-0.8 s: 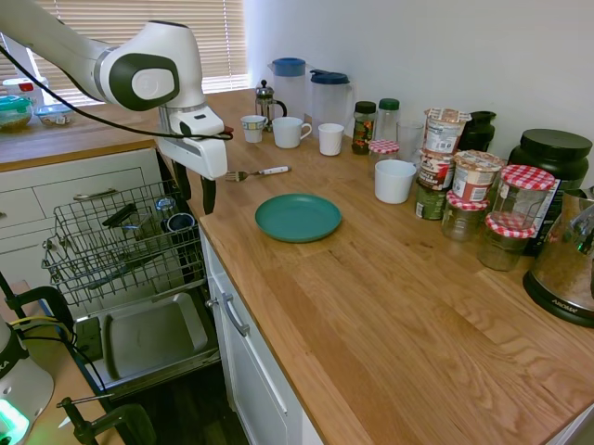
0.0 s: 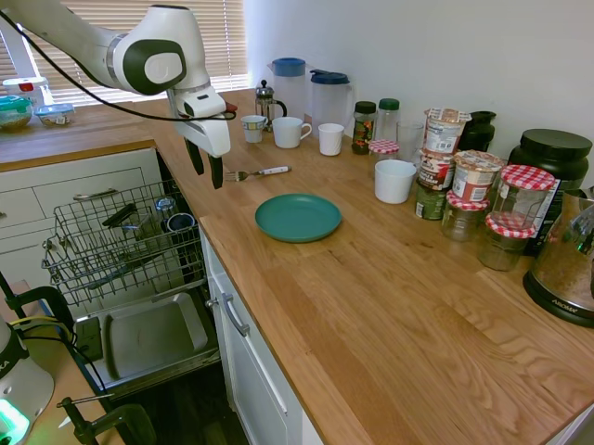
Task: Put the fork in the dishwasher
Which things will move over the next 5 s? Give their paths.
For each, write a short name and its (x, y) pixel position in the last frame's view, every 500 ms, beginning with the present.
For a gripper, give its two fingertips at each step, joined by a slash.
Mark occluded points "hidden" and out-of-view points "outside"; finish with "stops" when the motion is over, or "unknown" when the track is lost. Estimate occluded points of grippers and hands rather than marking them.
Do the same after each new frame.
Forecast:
metal fork with white handle: (259, 172) (259, 172) (259, 172) (259, 172) (259, 172) (259, 172) (259, 172) (258, 171) (256, 167) (235, 146) (189, 162)
white robot gripper with black fingers: (200, 173)/(218, 188) (223, 163)/(237, 178) (246, 153)/(255, 167) (255, 161)/(264, 174) (257, 165)/(265, 177) (258, 167)/(266, 178) (260, 169)/(266, 178) (262, 171)/(265, 174) (260, 167)/(263, 171) (240, 145)/(243, 148) (195, 160)/(197, 164)

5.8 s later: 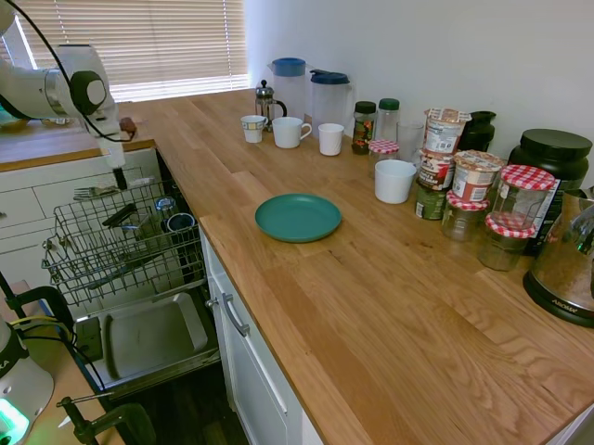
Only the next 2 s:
metal fork with white handle: (114, 188) (100, 211) (103, 235) (114, 250) (121, 253)
white robot gripper with black fingers: (122, 185)/(123, 189) (107, 210)/(109, 216) (109, 234)/(112, 239) (119, 247)/(122, 253) (126, 250)/(129, 257)

